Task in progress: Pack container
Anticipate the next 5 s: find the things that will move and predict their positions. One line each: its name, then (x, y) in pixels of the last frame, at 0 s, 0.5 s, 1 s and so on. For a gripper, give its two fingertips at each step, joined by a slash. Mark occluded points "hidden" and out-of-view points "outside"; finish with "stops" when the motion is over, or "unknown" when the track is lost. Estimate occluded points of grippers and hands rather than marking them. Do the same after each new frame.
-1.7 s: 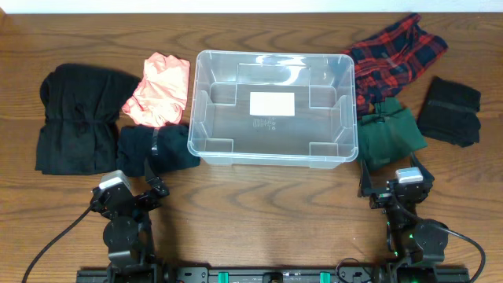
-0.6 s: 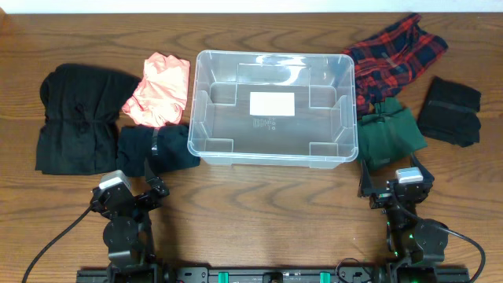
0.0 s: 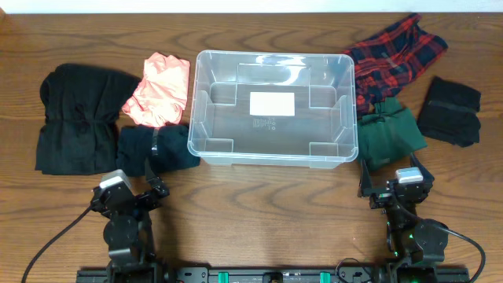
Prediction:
large black garment: (82, 118) (82, 118) (82, 118) (82, 118) (82, 118) (87, 112) (79, 111) (59, 116) (105, 87) (223, 78) (281, 104)
robot's left gripper: (109, 178)/(147, 162) (100, 156)/(136, 133) (32, 125)/(67, 90) (11, 186)/(14, 148) (46, 191)/(43, 157) (51, 166)/(51, 135) (70, 140)/(71, 137) (43, 113)/(44, 111) (36, 47)/(36, 46) (206, 46)/(207, 45) (277, 71)/(277, 70)

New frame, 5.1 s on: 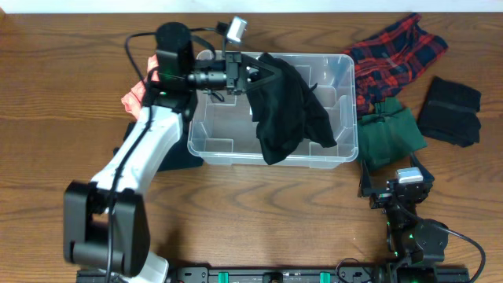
large black garment: (288, 108) (303, 111) (285, 114) (272, 117) stops
folded navy garment: (158, 148) (158, 148) (158, 148) (158, 148) (158, 148) (158, 148) (158, 148) (158, 148) (158, 148) (161, 151) (166, 156)
robot's left gripper: (281, 74)/(281, 73) (299, 82)/(300, 82) (273, 69)/(277, 67) (181, 35)/(179, 34) (83, 48)/(70, 31) (82, 20)/outside (82, 56)/(68, 14) (94, 133)/(122, 103) (126, 158)/(145, 127) (146, 175)/(159, 142) (152, 157)/(154, 152)

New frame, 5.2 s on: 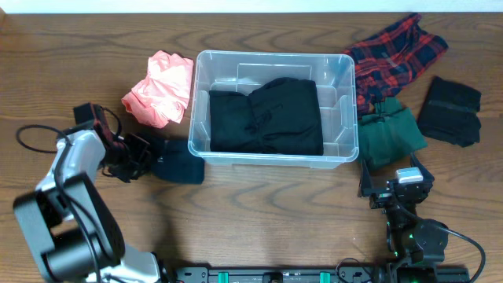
folded navy garment: (168, 158) (146, 85) (248, 98) (251, 105) (236, 117) (233, 118) (230, 116) stops
robot's left gripper: (152, 165)/(154, 161) (135, 89)/(138, 86) (234, 91)/(237, 91) (275, 98)/(278, 98) (221, 112)/(225, 112) (212, 112)/(232, 115) (174, 71)/(212, 73) (106, 97)/(133, 75) (141, 100)/(160, 77) (154, 101)/(162, 91) (155, 96)/(155, 95)

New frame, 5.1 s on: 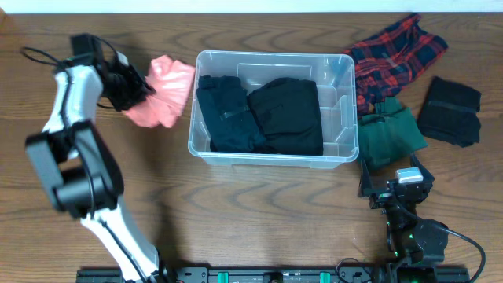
pink garment: (163, 93) (159, 67) (255, 81) (288, 79) (293, 82) (287, 86) stops
robot's left gripper: (150, 92)/(151, 91) (162, 60)/(163, 60) (260, 80)/(260, 81) (287, 81)/(288, 82) (258, 55)/(284, 74) (204, 82)/(231, 78) (208, 106)/(234, 104) (209, 108)/(239, 105) (165, 59)/(213, 50) (54, 113)/(101, 86) (45, 119)/(91, 90)

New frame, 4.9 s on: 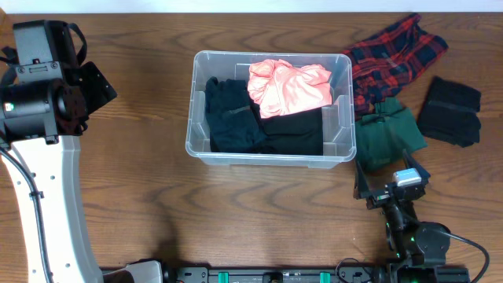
folded green garment: (388, 135) (388, 135) (388, 135) (388, 135) (388, 135) (385, 135) (379, 133) (386, 141) (387, 142) (384, 140) (378, 130)
robot's right gripper: (358, 159)/(402, 150) (353, 157)/(390, 151) (352, 94)/(388, 79) (418, 99)/(446, 124) (403, 130)/(428, 156) (391, 132)/(409, 151) (391, 143)/(395, 148) (381, 68)/(388, 68) (391, 105)/(421, 126) (378, 140)/(402, 162) (382, 135)/(386, 139)

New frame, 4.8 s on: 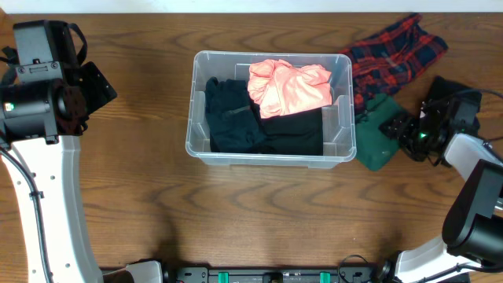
folded green garment: (380, 131) (376, 127) (391, 121) (382, 89) (368, 50) (306, 85) (308, 107) (322, 121) stops
robot's right gripper: (381, 127)/(395, 141) (382, 138)/(382, 138) (402, 117)/(402, 117) (401, 100)/(401, 101) (378, 55)/(378, 55) (313, 81)/(313, 81) (321, 103)/(328, 106) (358, 73)/(374, 76) (456, 98)/(478, 129) (477, 132)/(488, 165) (458, 111)/(471, 138)

